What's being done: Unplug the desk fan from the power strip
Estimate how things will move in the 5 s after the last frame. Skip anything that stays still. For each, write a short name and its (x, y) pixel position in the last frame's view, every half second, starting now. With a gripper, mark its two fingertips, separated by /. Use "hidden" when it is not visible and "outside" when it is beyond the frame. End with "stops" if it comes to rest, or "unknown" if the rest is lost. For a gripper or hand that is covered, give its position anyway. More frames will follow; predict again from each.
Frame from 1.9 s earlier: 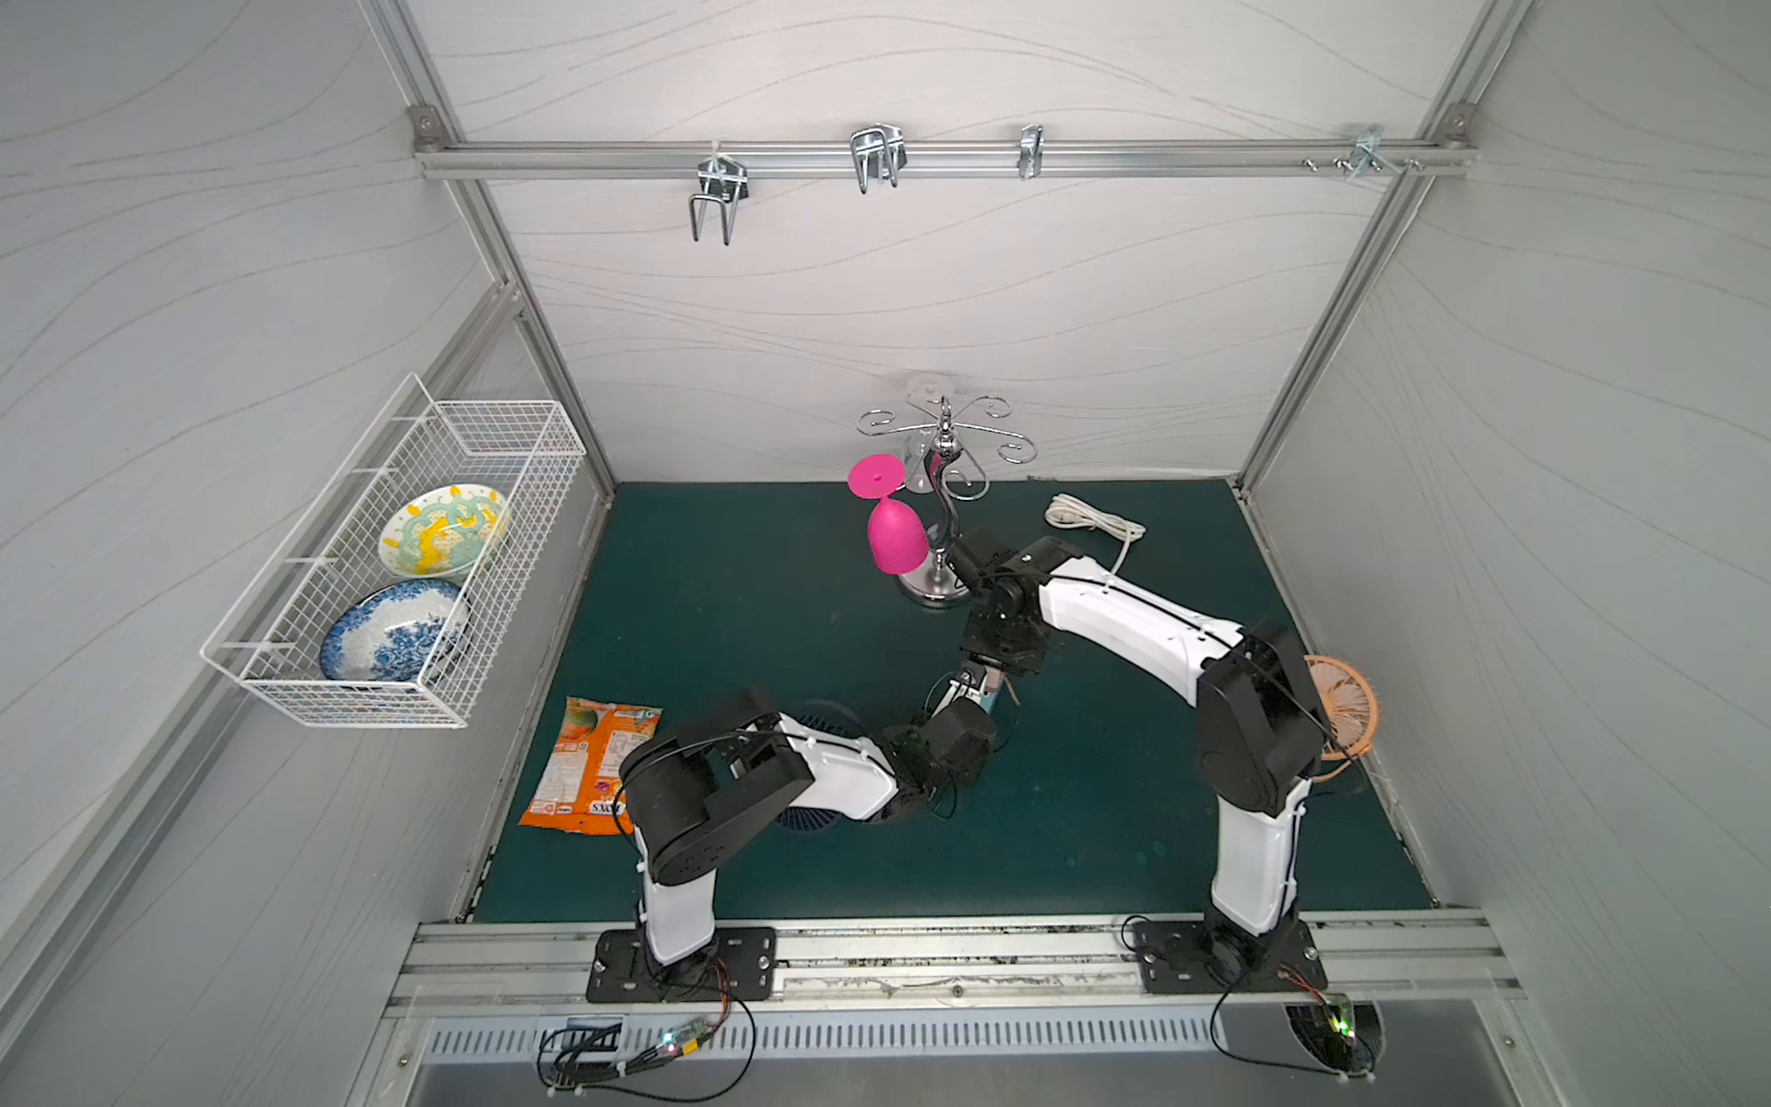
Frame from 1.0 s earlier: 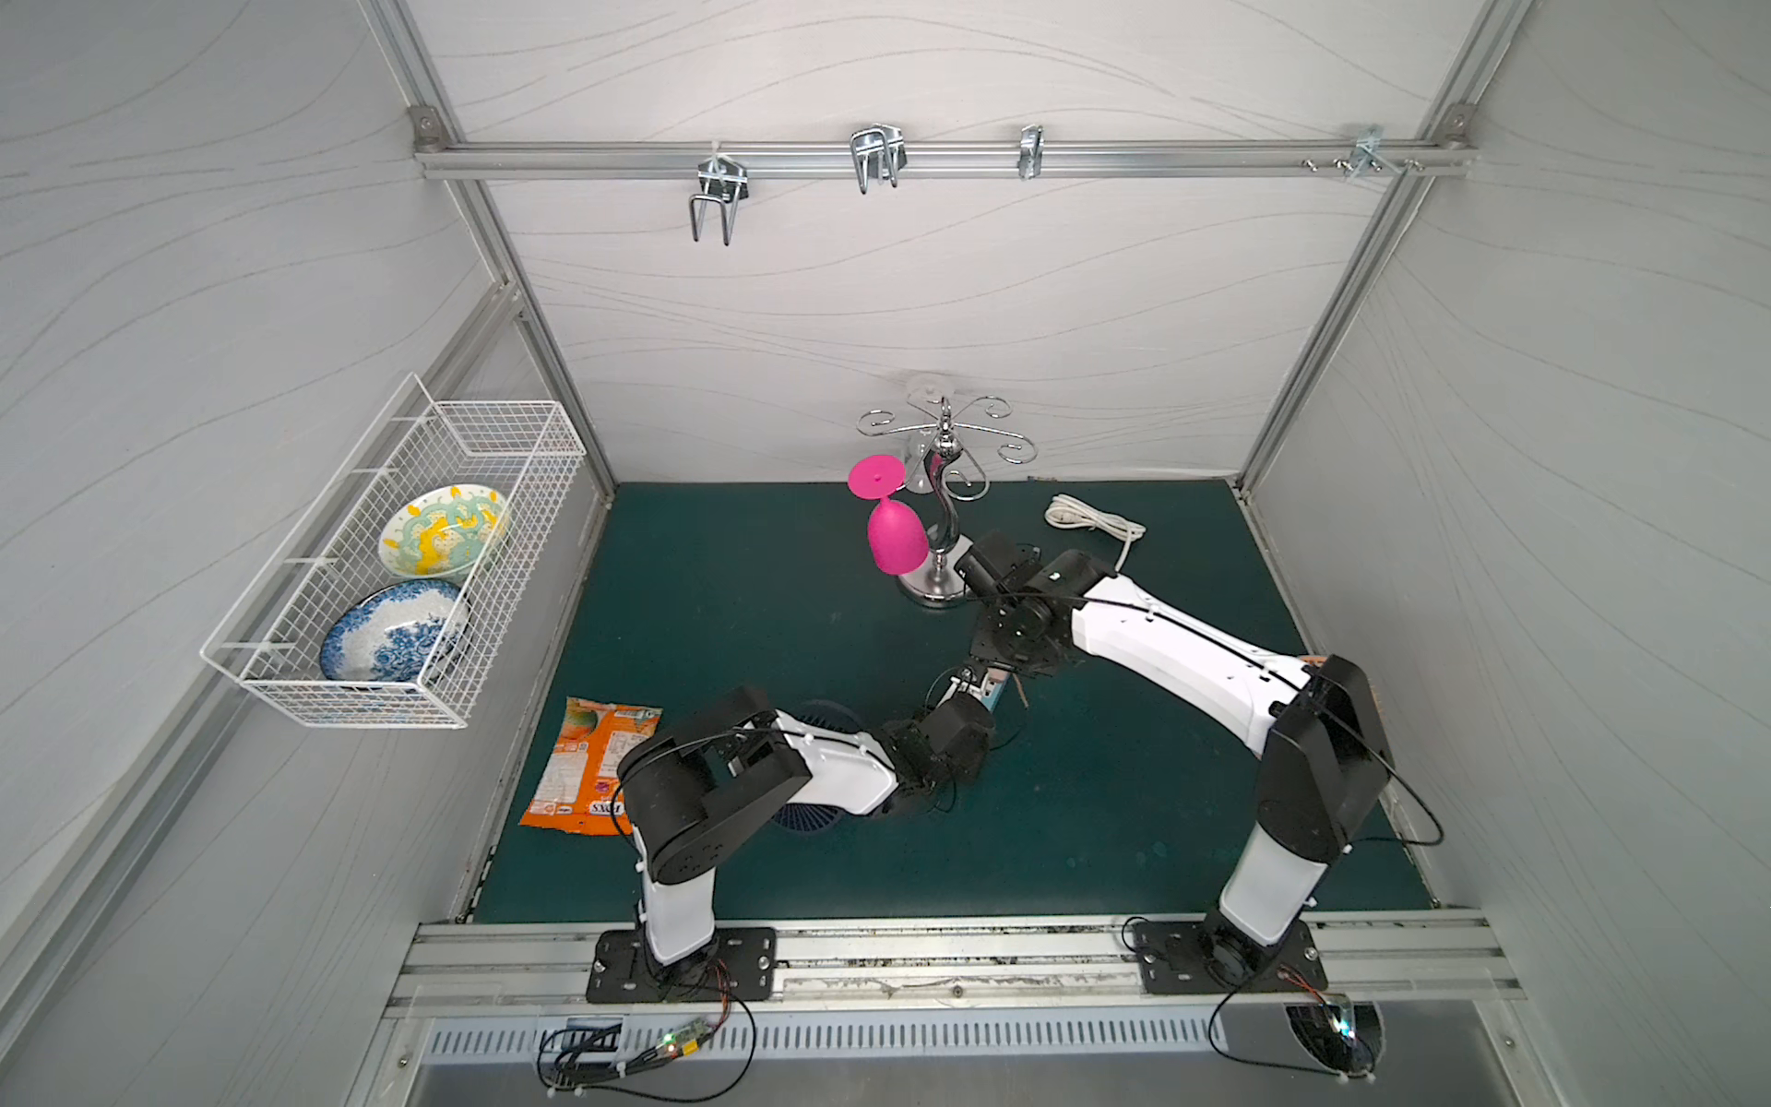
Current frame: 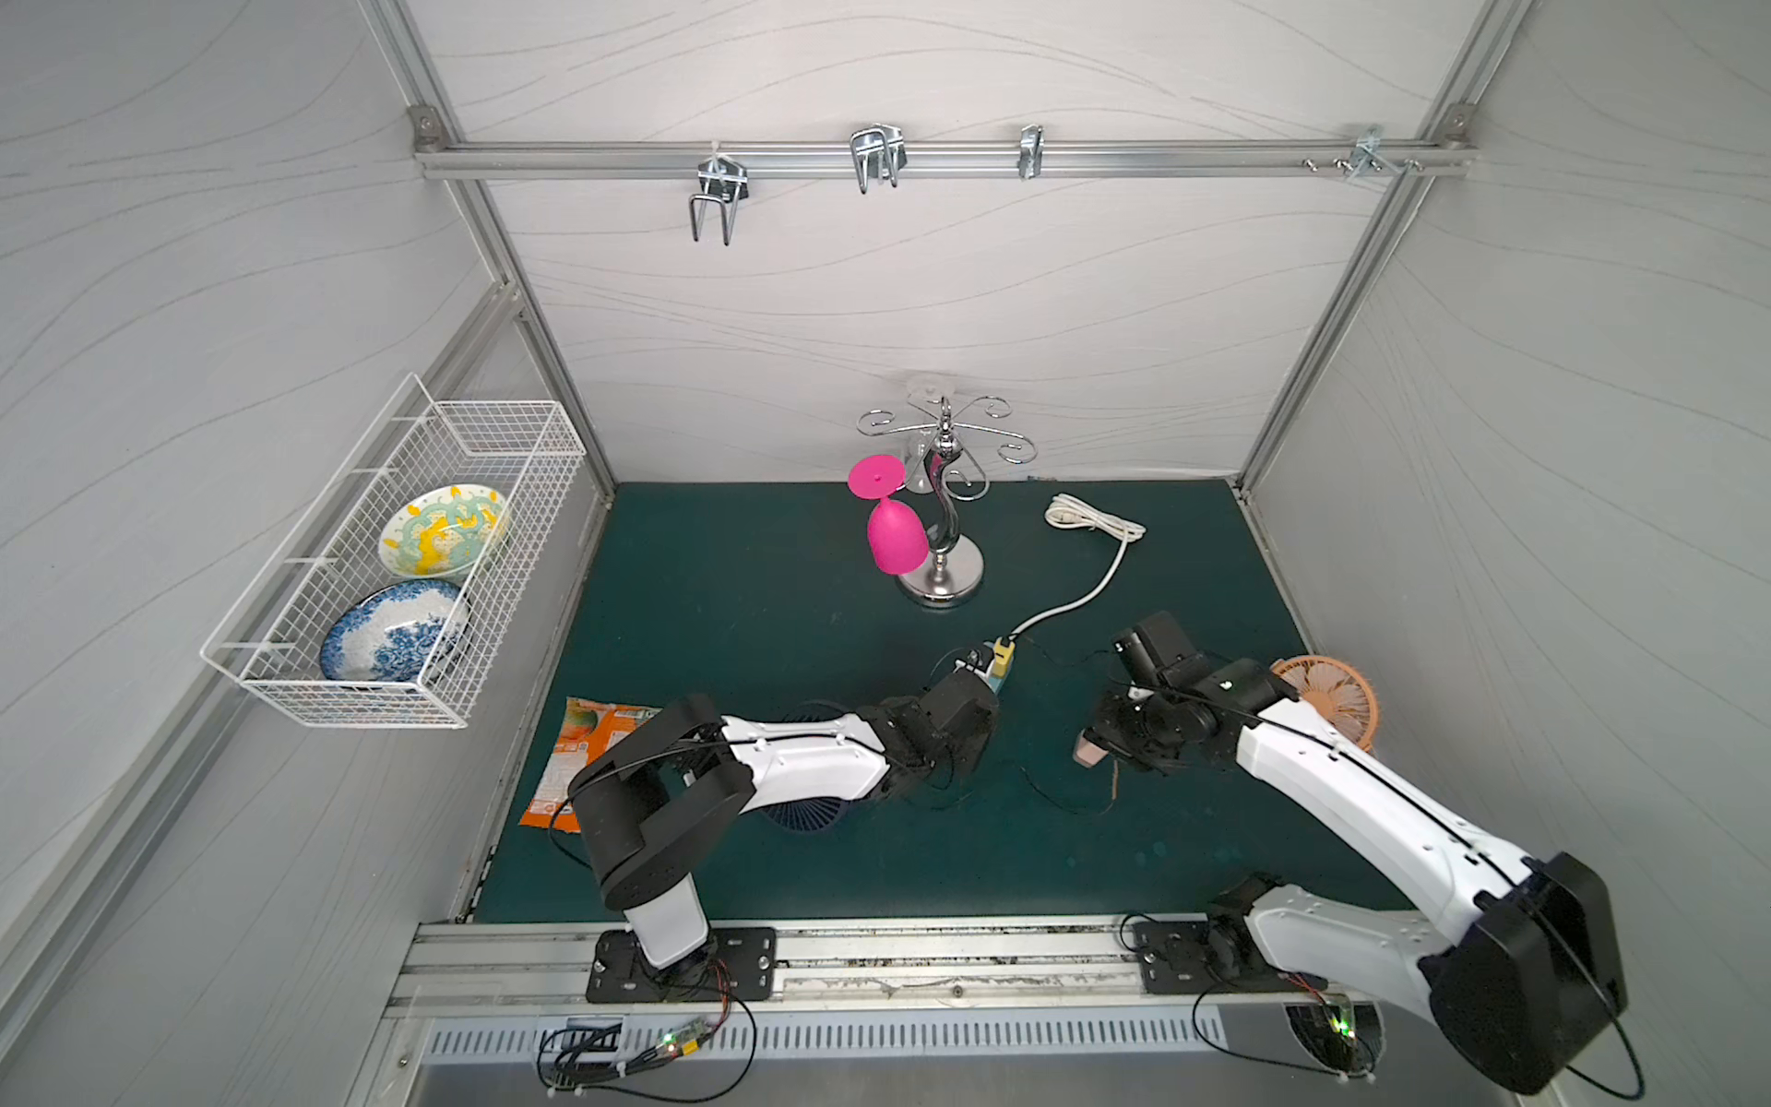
right gripper: (1085, 736)/(1104, 758) (1076, 748)/(1095, 772) (1082, 740)/(1106, 765) (1082, 699)/(1112, 723) (1035, 664)/(1064, 682) (992, 642)/(1020, 656) stops

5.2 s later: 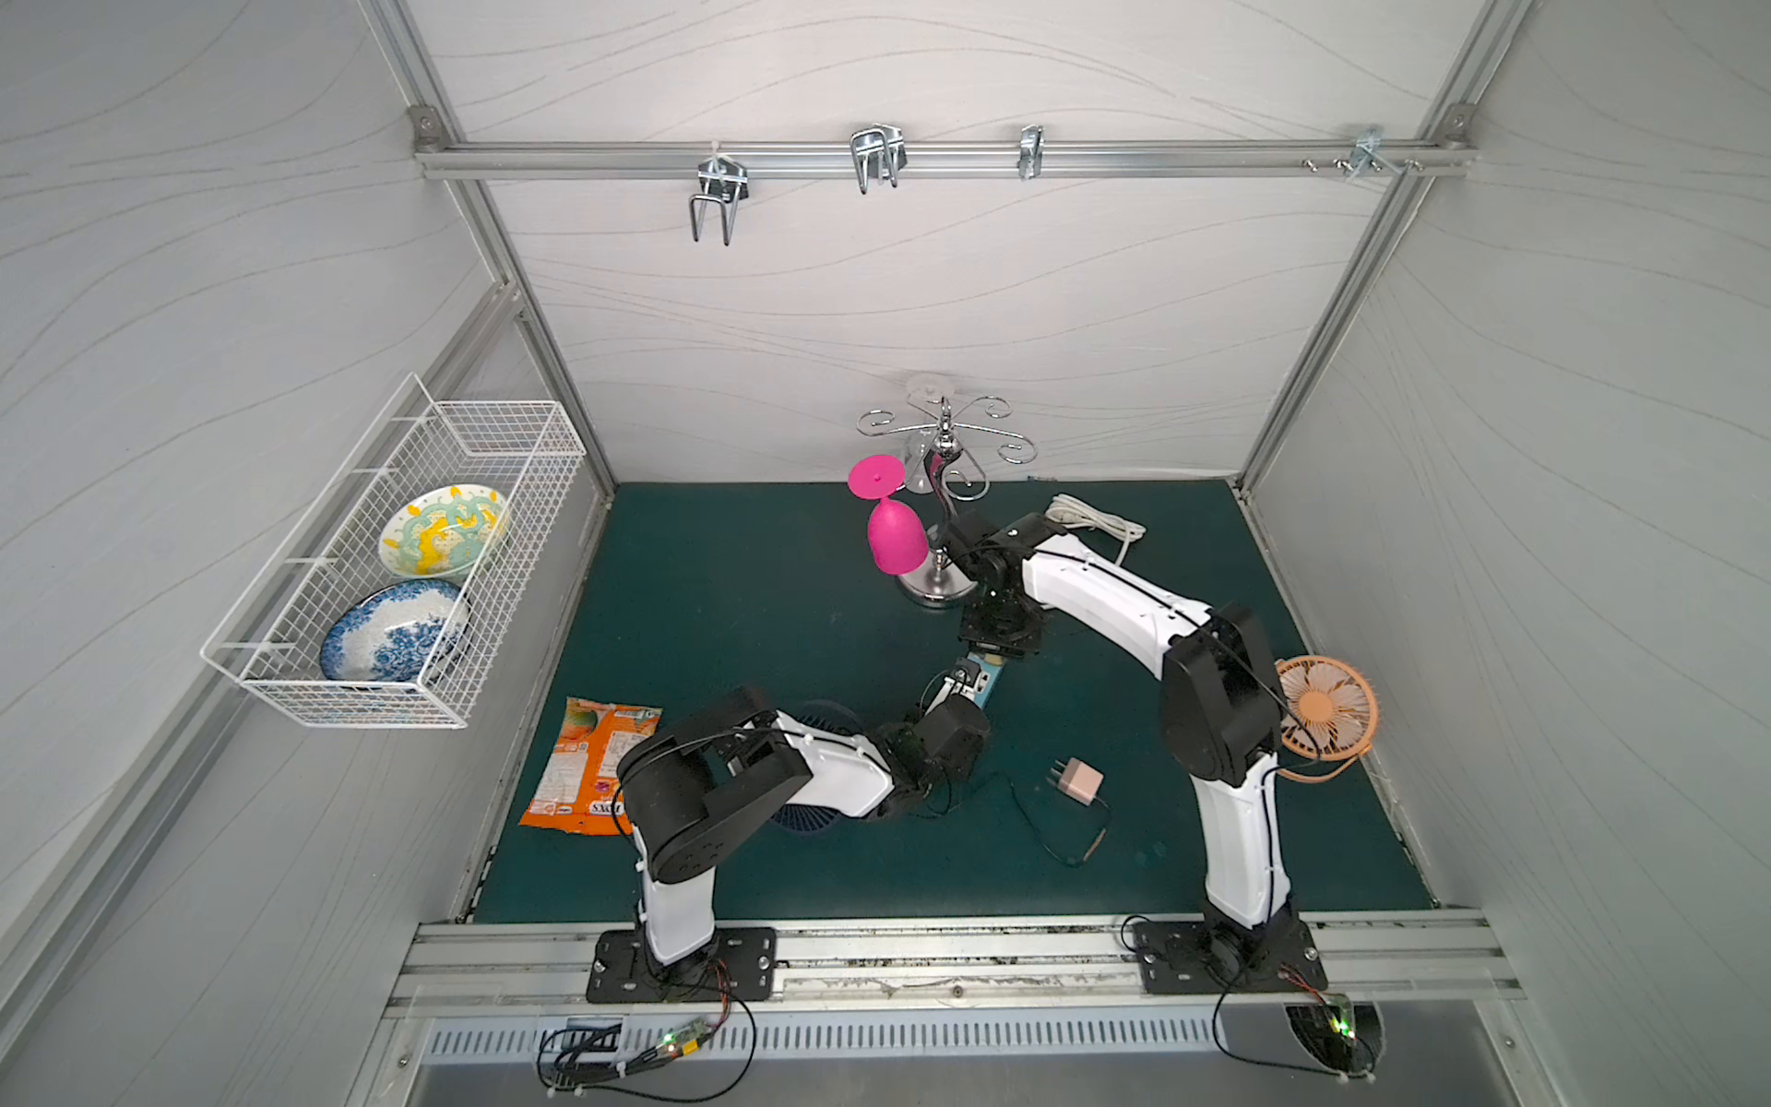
yellow plug adapter: (996, 653) (999, 653) (1013, 635) (1052, 637) (1121, 635) (1139, 626) (1123, 613) (1105, 625) (1101, 630) (1104, 643) (1107, 645)
left gripper: (949, 678)/(974, 692) (952, 678)/(977, 692) (953, 677)/(978, 691) (958, 673)/(982, 687) (962, 665)/(987, 679) (957, 652)/(982, 665) (948, 643)/(972, 655) (944, 638)/(969, 649) stops
right gripper: (982, 648)/(1010, 656) (988, 645)/(1013, 656) (1000, 625)/(1025, 638) (1045, 624)/(1066, 641) (1121, 621)/(1134, 644) (1139, 612)/(1149, 637) (1123, 599)/(1131, 624) (1107, 614)/(1113, 636) (1104, 619)/(1110, 642) (1104, 627)/(1114, 656) (1092, 628)/(1112, 666)

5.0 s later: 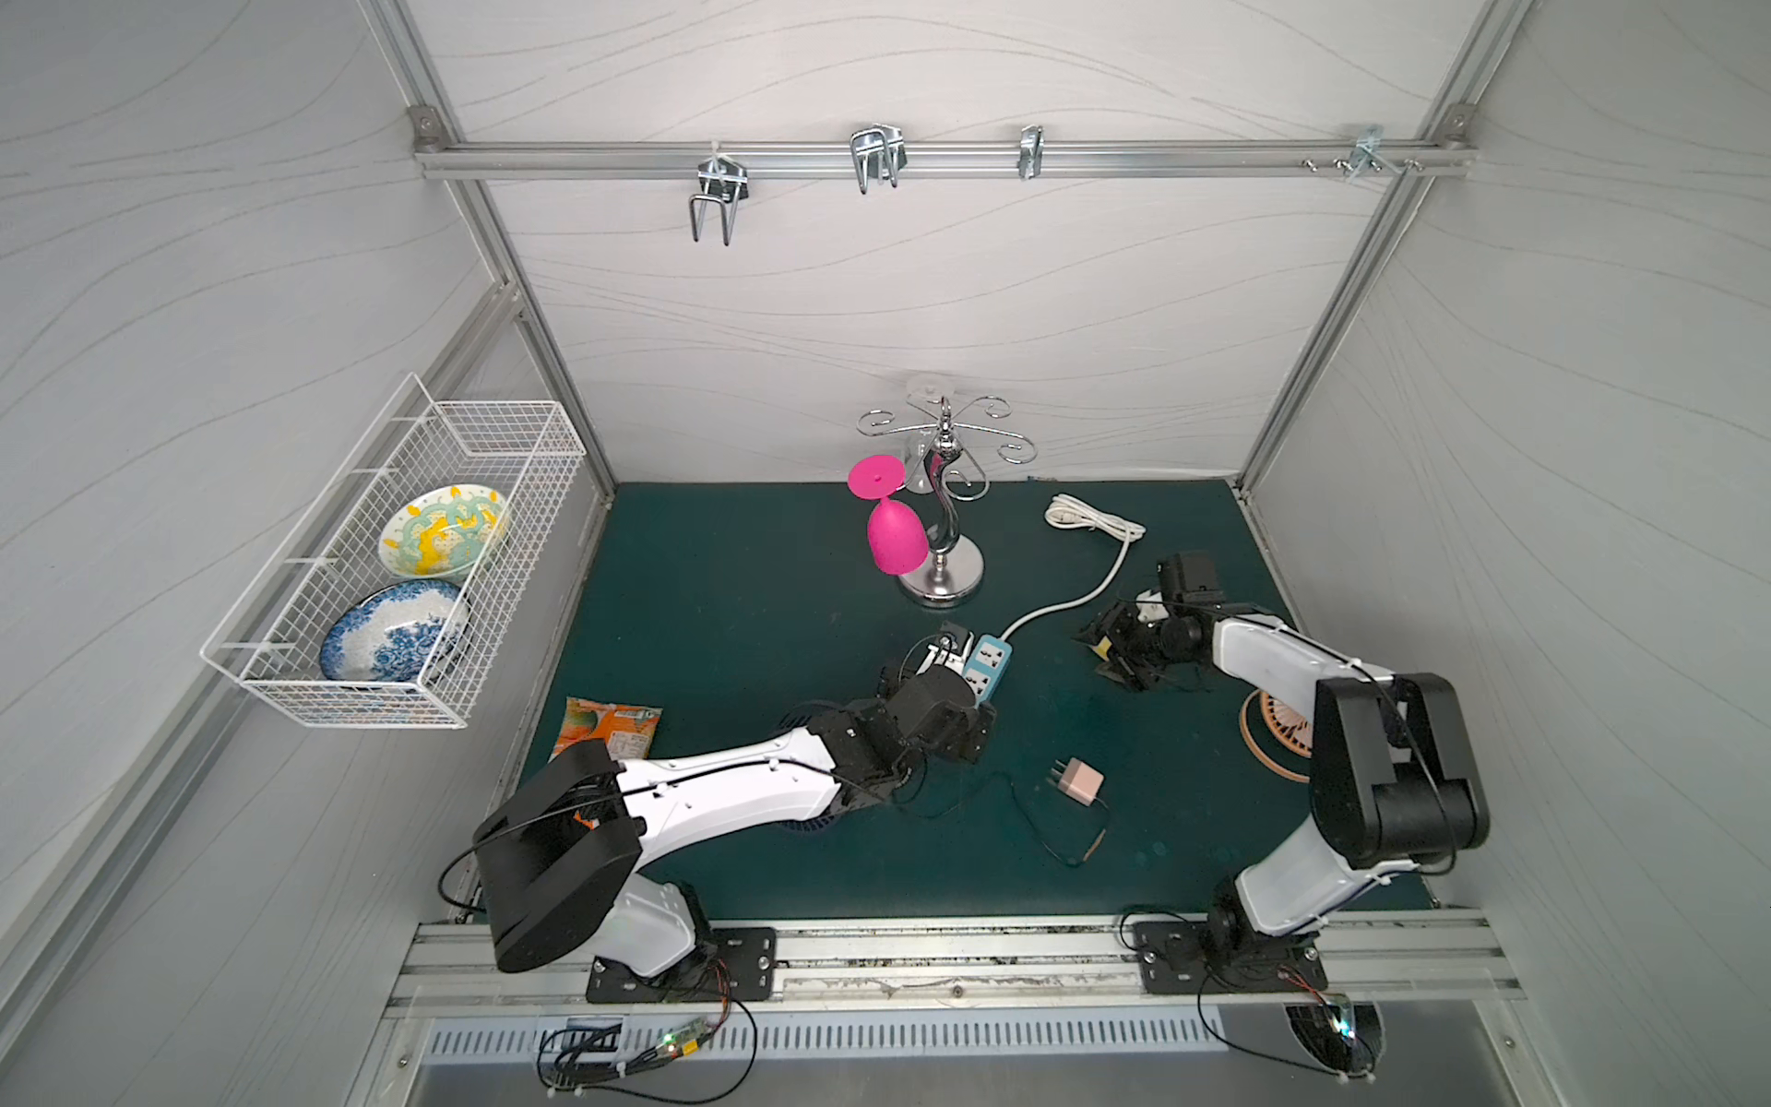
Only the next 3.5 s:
left gripper: (938, 637)/(963, 648) (908, 589)/(933, 595) (689, 529)/(717, 526) (643, 580)/(668, 579) (657, 593)/(682, 590) (673, 600)/(698, 597) stops
right gripper: (1090, 631)/(1110, 670) (1110, 584)/(1137, 620) (1162, 576)/(1184, 595) (1224, 604)/(1247, 618) (1278, 590)/(1303, 599) (1250, 603)/(1277, 611) (1216, 589)/(1244, 595) (1209, 587)/(1237, 592)

